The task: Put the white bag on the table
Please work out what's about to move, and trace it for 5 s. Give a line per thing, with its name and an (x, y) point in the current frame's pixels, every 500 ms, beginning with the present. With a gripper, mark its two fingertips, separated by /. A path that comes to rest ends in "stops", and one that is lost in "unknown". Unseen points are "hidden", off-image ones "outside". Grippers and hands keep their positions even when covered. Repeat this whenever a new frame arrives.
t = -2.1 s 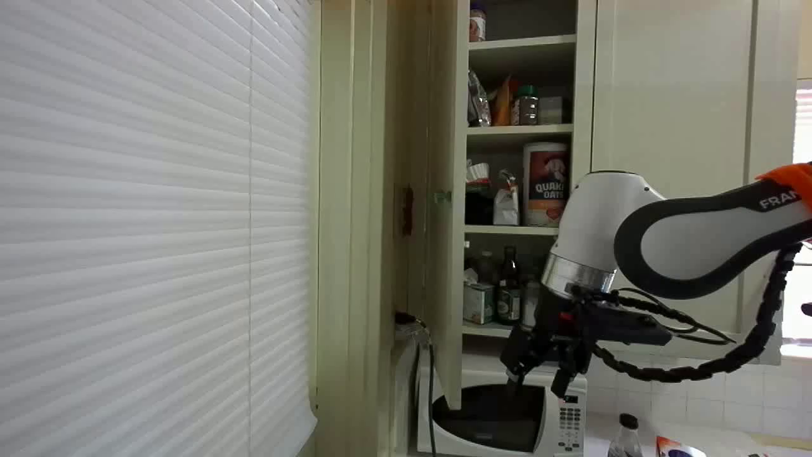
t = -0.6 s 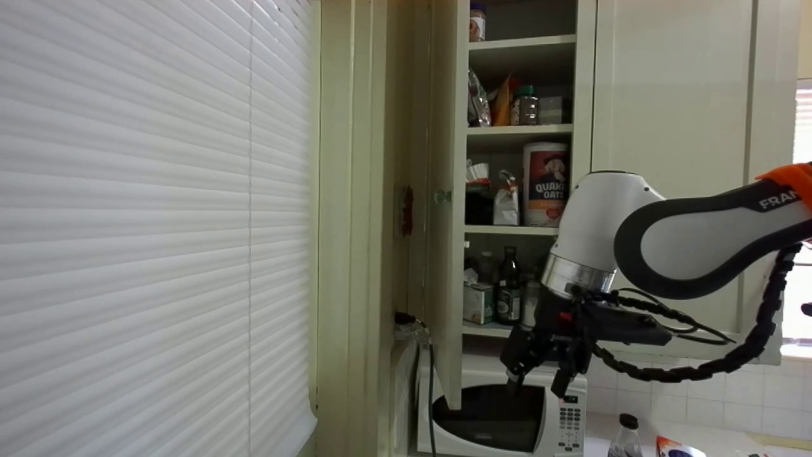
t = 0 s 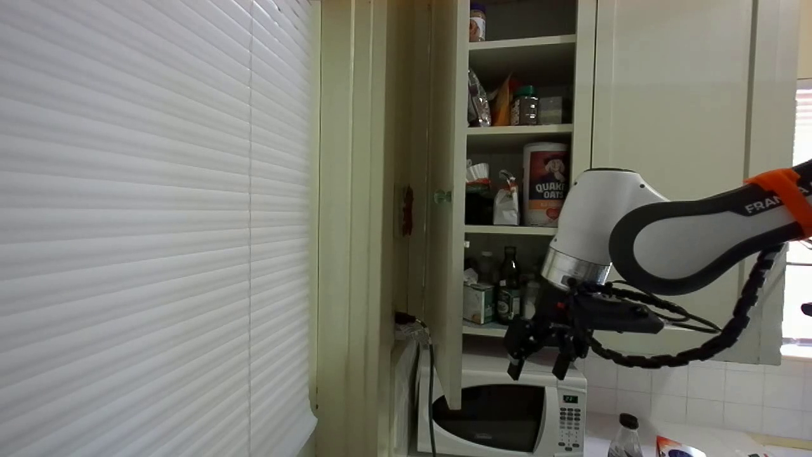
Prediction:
gripper: (555, 376)/(514, 377) (561, 335)/(522, 334) (558, 278)/(523, 277) (550, 233)/(518, 235) (539, 209)/(509, 211) (538, 195)/(508, 197) (528, 175)/(500, 182) (519, 177)/(492, 185) (512, 178)/(498, 183) (507, 179)/(503, 180) (507, 175)/(504, 175)

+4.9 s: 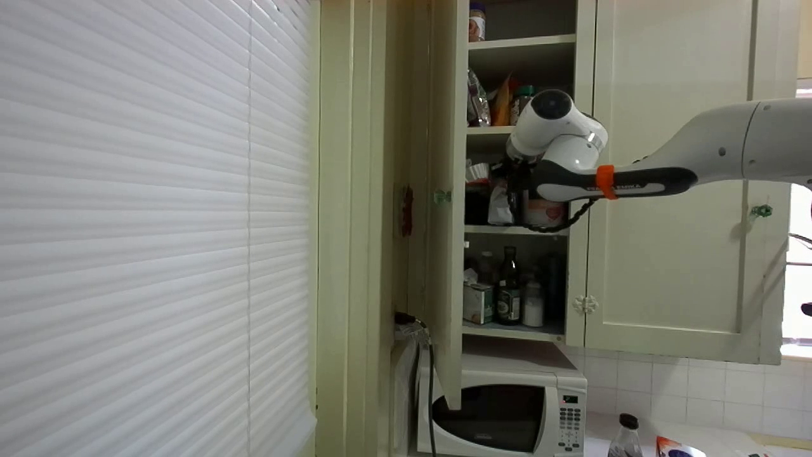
white bag: (500, 199) (490, 192) (492, 203) (506, 227) (520, 252) (529, 279) (538, 307) (537, 318) (554, 361) (564, 381) (569, 394)
gripper: (508, 177)/(505, 178) (498, 165)/(495, 165) (497, 180)/(494, 179) (510, 220)/(507, 219) (518, 230)/(516, 229) (519, 250)/(516, 250) (535, 283)/(532, 283) (532, 288)/(530, 288) (538, 334)/(536, 334) (562, 347)/(559, 347) (564, 355)/(561, 355)

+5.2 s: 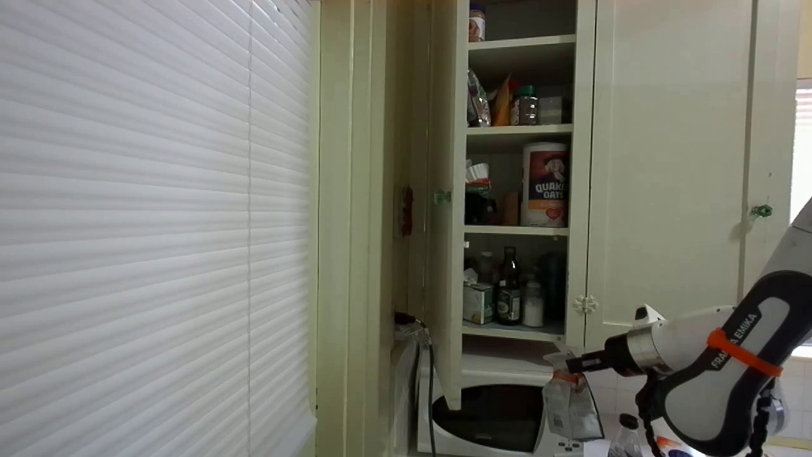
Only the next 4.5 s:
white bag: (571, 401) (573, 412) (575, 423) (577, 436) (579, 449) (575, 455) stops
gripper: (568, 367)/(566, 367) (572, 384)/(569, 385) (571, 383)/(569, 384) (578, 404)/(575, 405) (581, 415)/(578, 416) (571, 422)/(568, 424) (566, 440)/(563, 442) (572, 438)/(556, 447) (585, 420)/(559, 431) (591, 433)/(567, 442)

